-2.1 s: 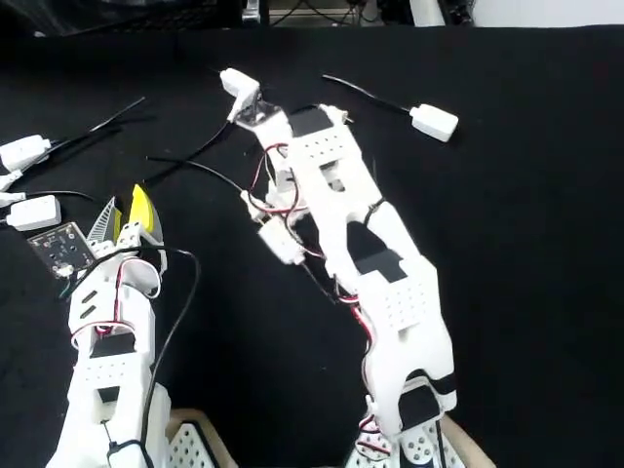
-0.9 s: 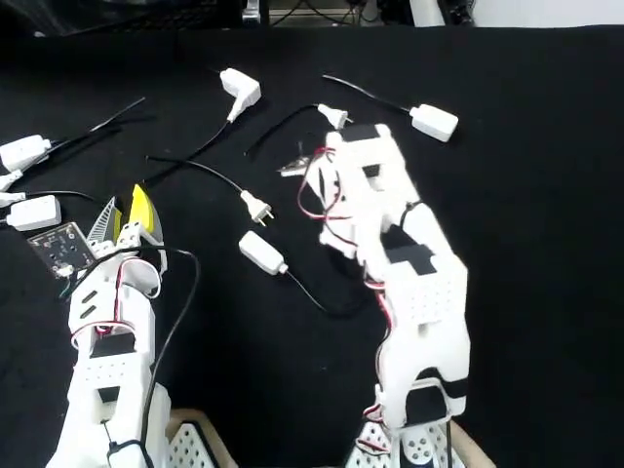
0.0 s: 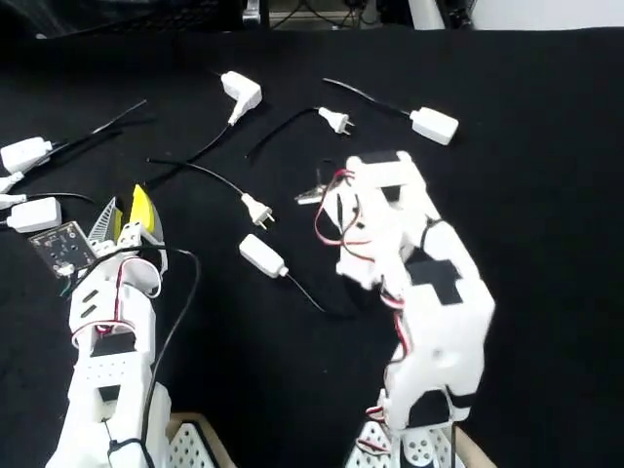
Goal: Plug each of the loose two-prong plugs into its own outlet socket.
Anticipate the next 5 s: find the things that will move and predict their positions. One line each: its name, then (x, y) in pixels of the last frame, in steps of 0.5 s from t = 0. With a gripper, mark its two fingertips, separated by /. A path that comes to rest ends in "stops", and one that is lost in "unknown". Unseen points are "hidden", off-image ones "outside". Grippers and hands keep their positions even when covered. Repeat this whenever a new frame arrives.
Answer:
white outlet socket with black cord: (264, 254) (264, 254) (264, 254) (264, 255) (264, 256) hidden (282, 263) (294, 263) (288, 276) (283, 283) (283, 281)
right gripper: (357, 273)/(376, 267) (353, 292)/(371, 283) (329, 312)/(342, 297) (326, 312)/(338, 296) (324, 306)/(337, 294) (331, 310)/(340, 303) (340, 297)/(347, 291) (365, 295)/(373, 290) (349, 292)/(356, 286) (323, 286)/(332, 278) (302, 279)/(312, 267)

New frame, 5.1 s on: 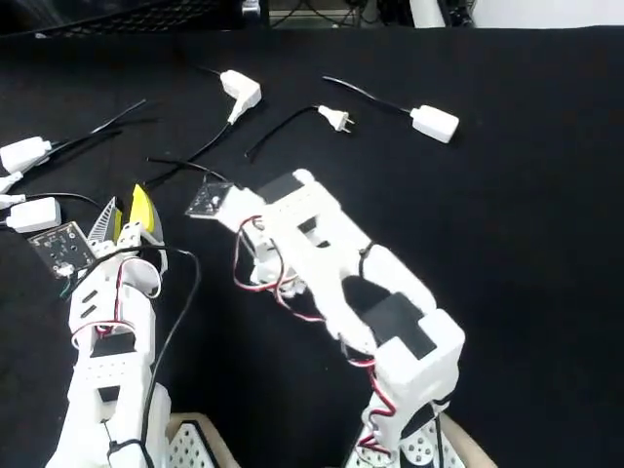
white outlet socket with black cord: (283, 281) (279, 283) (285, 280) hidden hidden hidden hidden hidden hidden (324, 275) (325, 269)
left gripper: (115, 196)/(137, 184) (115, 196)/(137, 184) (115, 196)/(137, 184) (146, 191)/(171, 183) (182, 197)/(208, 193) (205, 206)/(229, 203) (209, 202)/(237, 199) (224, 206)/(252, 204) (185, 197)/(209, 192) (168, 195)/(192, 187) (167, 195)/(190, 187)
right gripper: (297, 278)/(308, 265) (287, 287)/(298, 272) (296, 277)/(307, 263) (285, 270)/(296, 257) (279, 266)/(289, 255) (282, 267)/(292, 255) (283, 259)/(293, 248) (280, 256)/(289, 244) (291, 260)/(303, 248) (319, 271)/(333, 259) (332, 276)/(346, 264)

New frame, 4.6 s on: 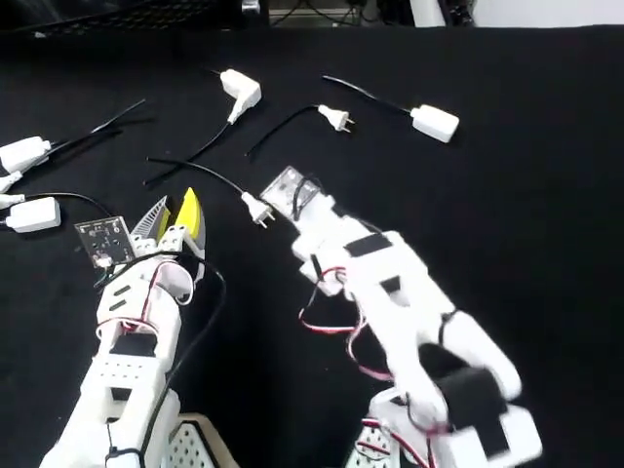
white outlet socket with black cord: (324, 275) (326, 268) (326, 265) (327, 262) (319, 273) (305, 293) stops
white two-prong plug with black cord: (254, 206) (254, 206) (254, 206) (254, 206) (254, 206) (254, 206) (254, 206) (254, 205) (253, 204) (253, 204) (267, 184)
left gripper: (167, 195)/(190, 187) (167, 195)/(190, 187) (167, 195)/(190, 187) (167, 195)/(190, 187) (167, 195)/(190, 187) (166, 195)/(189, 187) (151, 195)/(174, 186) (144, 195)/(166, 186) (140, 196)/(162, 186) (136, 196)/(158, 186) (141, 196)/(163, 186)
right gripper: (326, 273)/(339, 261) (333, 277)/(348, 265) (338, 273)/(352, 261) (341, 269)/(356, 258) (334, 275)/(349, 264) (312, 276)/(328, 264) (283, 238)/(300, 225) (269, 223)/(284, 211) (258, 216)/(272, 205) (248, 210)/(260, 199) (268, 190)/(280, 180)

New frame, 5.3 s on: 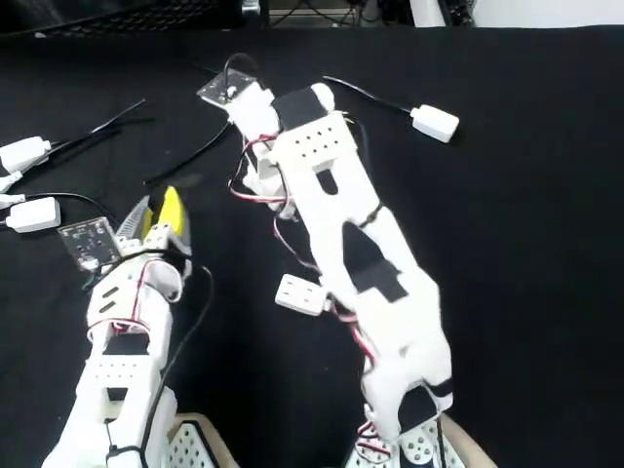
white two-prong plug with black cord: hidden (291, 216) hidden hidden hidden hidden (337, 217) (360, 222) (360, 222) (353, 217) (312, 208)
left gripper: (148, 195)/(171, 186) (176, 196)/(199, 188) (201, 199)/(224, 193) (199, 198)/(222, 193) (201, 199)/(225, 194) (198, 198)/(221, 193) (180, 196)/(204, 189) stops
right gripper: (277, 190)/(289, 180) (285, 221)/(296, 212) (255, 252)/(266, 241) (289, 214)/(300, 205) (253, 234)/(264, 223) (260, 235)/(271, 224) (332, 222)/(345, 214) (354, 226)/(368, 219) (354, 227)/(367, 219) (347, 222)/(361, 214) (308, 214)/(320, 205)

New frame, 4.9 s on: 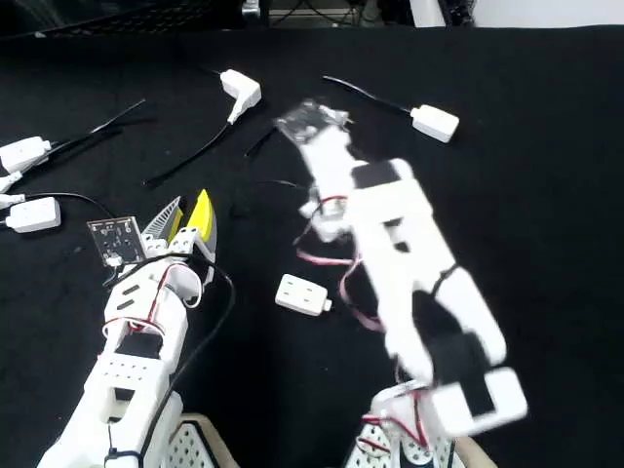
white two-prong plug with black cord: (330, 205) (255, 226) (242, 257) (251, 253) (260, 249) (257, 255) (276, 242) (292, 238) (281, 265) (291, 266) (308, 258)
left gripper: (180, 196)/(204, 189) (180, 196)/(204, 189) (182, 195)/(206, 188) (189, 188)/(214, 183) (196, 181)/(223, 178) (200, 187)/(231, 186) (159, 183)/(185, 176) (148, 181)/(174, 174) stops
right gripper: (325, 211)/(337, 202) (253, 233)/(263, 222) (240, 264)/(250, 253) (248, 260)/(258, 249) (256, 255)/(267, 245) (254, 261)/(264, 251) (271, 248)/(284, 239) (285, 242)/(300, 236) (270, 268)/(287, 258) (280, 268)/(297, 260) (299, 259)/(315, 256)

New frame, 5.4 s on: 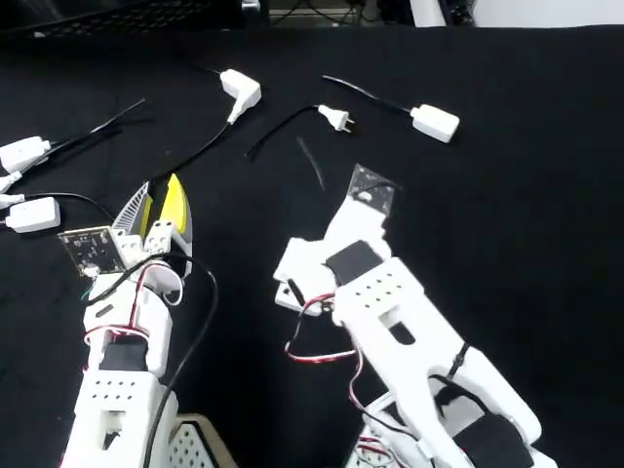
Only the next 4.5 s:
white two-prong plug with black cord: (322, 252) (319, 254) (318, 254) (315, 251) (315, 253) (312, 260) (309, 262) (310, 242) (290, 225) (238, 193)
left gripper: (148, 181)/(174, 174) (148, 181)/(174, 174) (148, 181)/(174, 174) (148, 181)/(174, 174) (148, 181)/(174, 174) (148, 181)/(174, 174) (148, 181)/(174, 174) (151, 181)/(176, 174) (165, 183)/(190, 176) (180, 191)/(205, 186)
right gripper: (314, 253)/(330, 253) (311, 255)/(327, 255) (310, 255)/(326, 255) (307, 252)/(323, 252) (307, 254)/(323, 254) (304, 261)/(320, 261) (301, 263)/(317, 263) (303, 243)/(318, 244) (283, 229)/(298, 225) (233, 200)/(246, 192)

